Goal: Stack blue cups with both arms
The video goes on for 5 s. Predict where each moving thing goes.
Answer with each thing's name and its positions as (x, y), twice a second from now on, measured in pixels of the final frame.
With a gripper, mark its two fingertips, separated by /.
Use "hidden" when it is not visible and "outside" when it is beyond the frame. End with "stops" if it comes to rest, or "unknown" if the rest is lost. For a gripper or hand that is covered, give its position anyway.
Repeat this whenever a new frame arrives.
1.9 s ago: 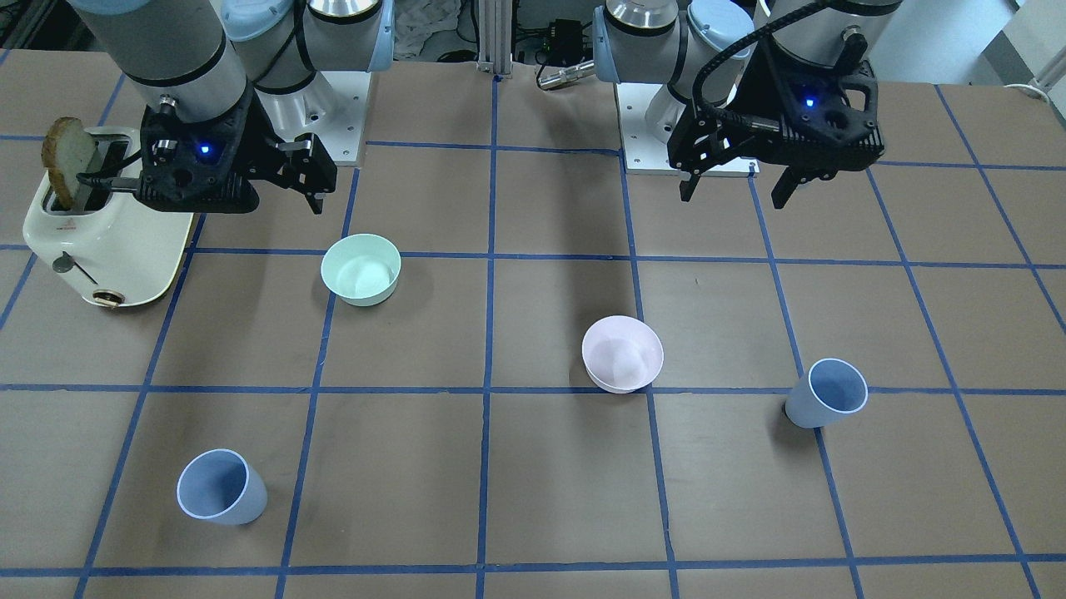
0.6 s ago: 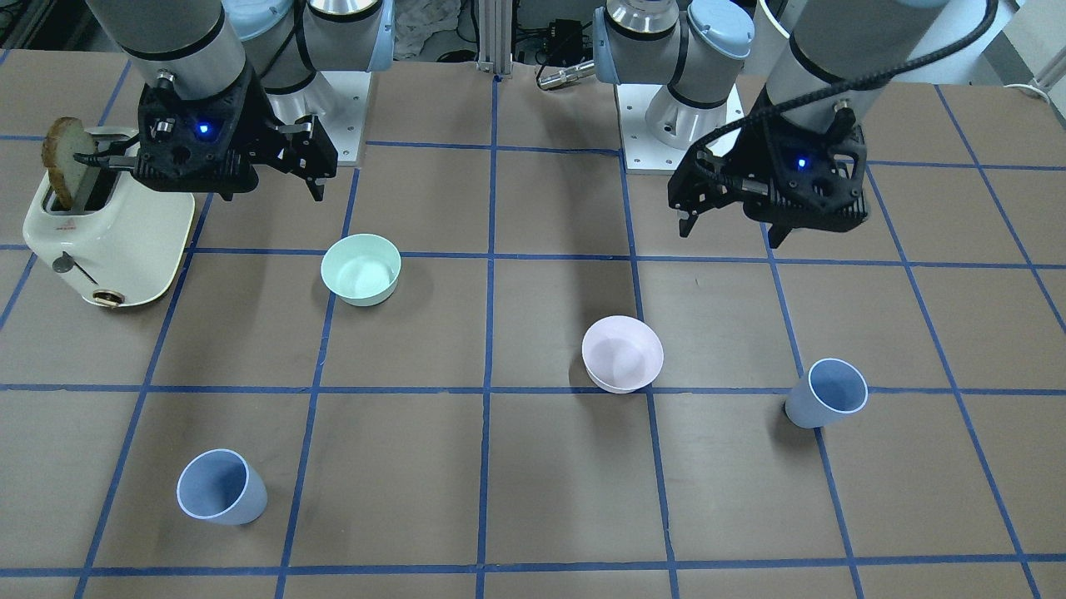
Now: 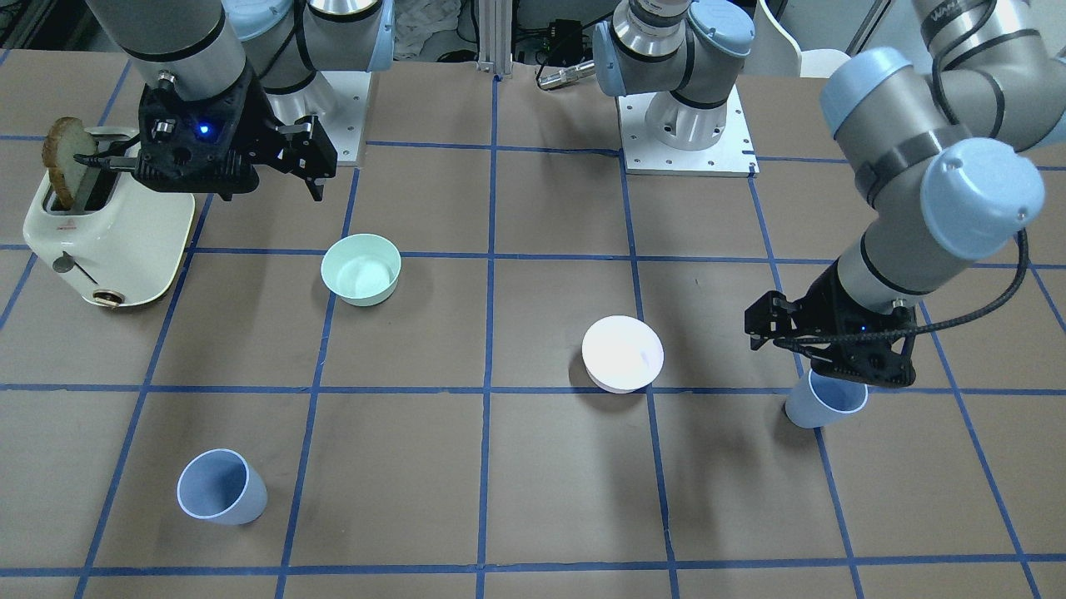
blue cup: (826, 393) (826, 393) (824, 391) (792, 368) (759, 344) (665, 327) (557, 312) (508, 306) (496, 306) (485, 306) (483, 306)
robot's left gripper: (824, 353)/(754, 341) (840, 380)/(773, 372) (826, 386)/(787, 381) (801, 387)/(798, 387) (757, 333)/(753, 333) (619, 291)/(615, 292) (512, 290)/(509, 290) (464, 297)/(461, 298) (462, 301)/(459, 302) (474, 302)/(452, 305) (530, 301)/(460, 309)
robot's right gripper: (317, 196)/(235, 196) (316, 197)/(234, 197) (315, 200)/(233, 200) (314, 200)/(231, 200) (313, 201)/(230, 201) (307, 203)/(224, 202) (269, 222)/(186, 220) (243, 263)/(158, 266) (210, 341)/(125, 342) (205, 414)/(120, 419) (190, 479)/(102, 485)

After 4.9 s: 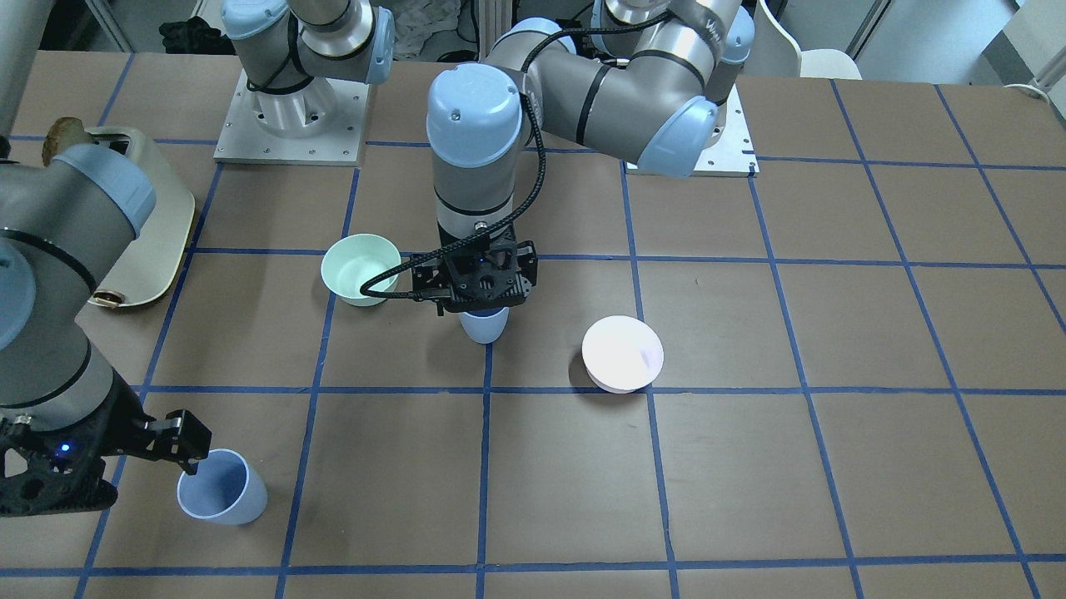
blue cup: (222, 486) (222, 486) (224, 481) (226, 475) (233, 461) (274, 381) (323, 309) (409, 284) (477, 266) (480, 270) (483, 275)
robot's left gripper: (505, 302)/(447, 309) (619, 296)/(539, 294) (692, 255)/(606, 239) (721, 218)/(637, 205) (731, 204)/(649, 194) stops
robot's right gripper: (193, 463)/(106, 470) (191, 497)/(105, 503) (209, 487)/(129, 492) (216, 478)/(154, 482) (200, 468)/(192, 468) (210, 420)/(206, 420) (294, 292)/(290, 292) (400, 260)/(396, 260) (444, 256)/(440, 256) (462, 268)/(458, 268) (458, 267)/(454, 267)

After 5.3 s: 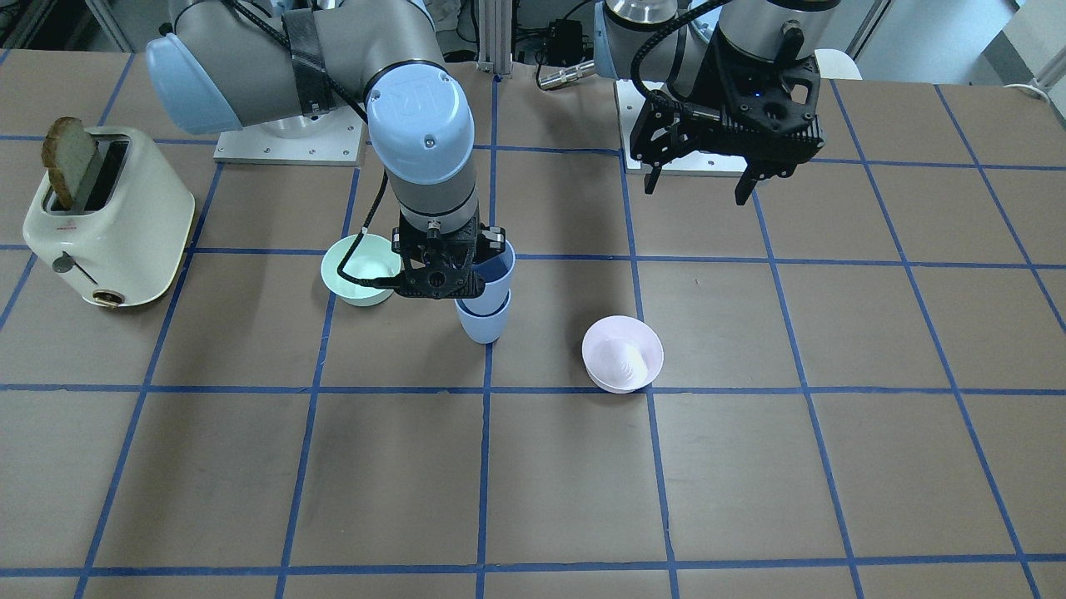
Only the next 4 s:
robot's right gripper: (457, 266)/(453, 266) (464, 266)/(444, 265) (476, 273)/(408, 274) (382, 291)/(299, 297) (335, 240)/(248, 245) (314, 236)/(225, 237) (305, 221)/(216, 222) (297, 196)/(209, 195) (308, 191)/(220, 192)

